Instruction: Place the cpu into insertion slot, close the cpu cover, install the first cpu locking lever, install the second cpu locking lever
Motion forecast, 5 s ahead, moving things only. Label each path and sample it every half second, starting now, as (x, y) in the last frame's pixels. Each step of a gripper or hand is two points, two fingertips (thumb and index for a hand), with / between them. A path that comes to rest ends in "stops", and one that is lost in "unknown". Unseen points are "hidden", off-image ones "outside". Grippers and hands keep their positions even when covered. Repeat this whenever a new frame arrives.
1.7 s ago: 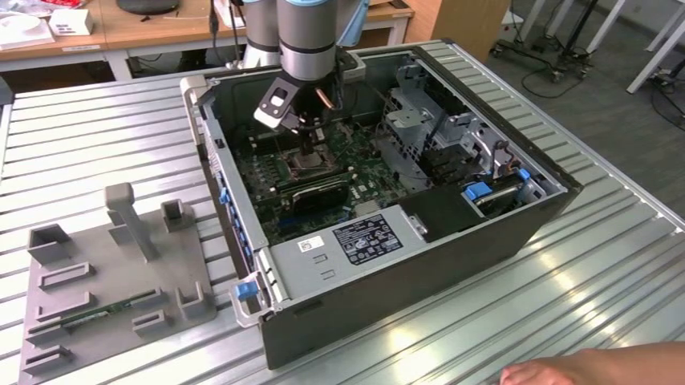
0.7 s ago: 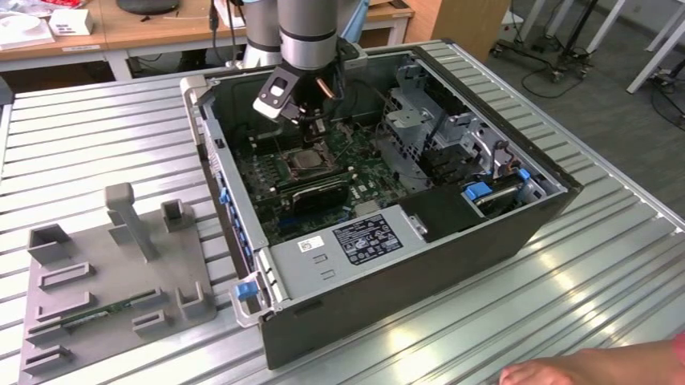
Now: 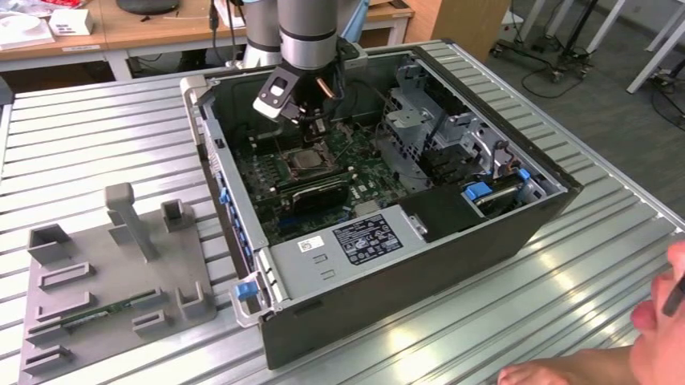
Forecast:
human hand: (527, 383)/(498, 381) (527, 383)/(498, 381) (527, 383)/(498, 381) outside (573, 372)/(621, 318) (557, 383)/(531, 382) stops

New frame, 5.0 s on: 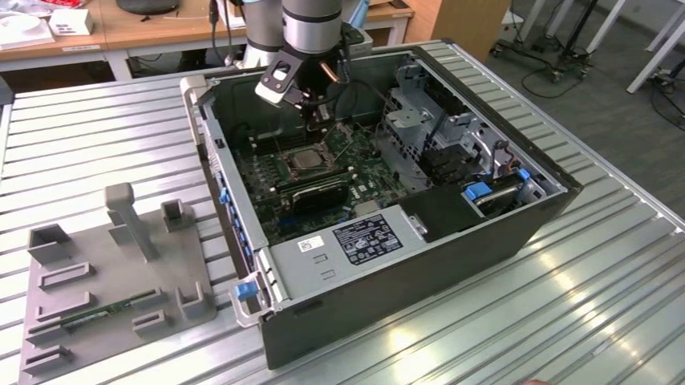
gripper: (313, 139)/(313, 139) (313, 139)/(313, 139) (313, 139)/(313, 139) (317, 138)/(316, 138) (322, 137)/(322, 137) (322, 135)/(322, 134) (323, 135)/(323, 134) (325, 134)/(325, 134) (328, 133)/(328, 133) (331, 133)/(331, 132) (333, 132)/(333, 132)

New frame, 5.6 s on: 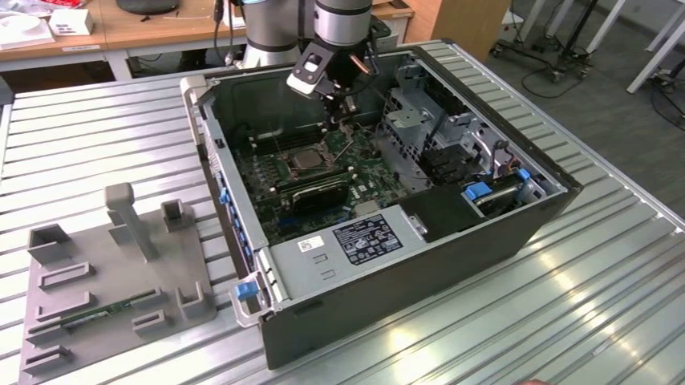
gripper: (335, 132)/(335, 131) (335, 132)/(335, 131) (336, 131)/(336, 131) (339, 131)/(338, 130) (343, 130)/(342, 130) (347, 129)/(347, 128) (351, 128)/(351, 127) (356, 126)/(356, 126) stops

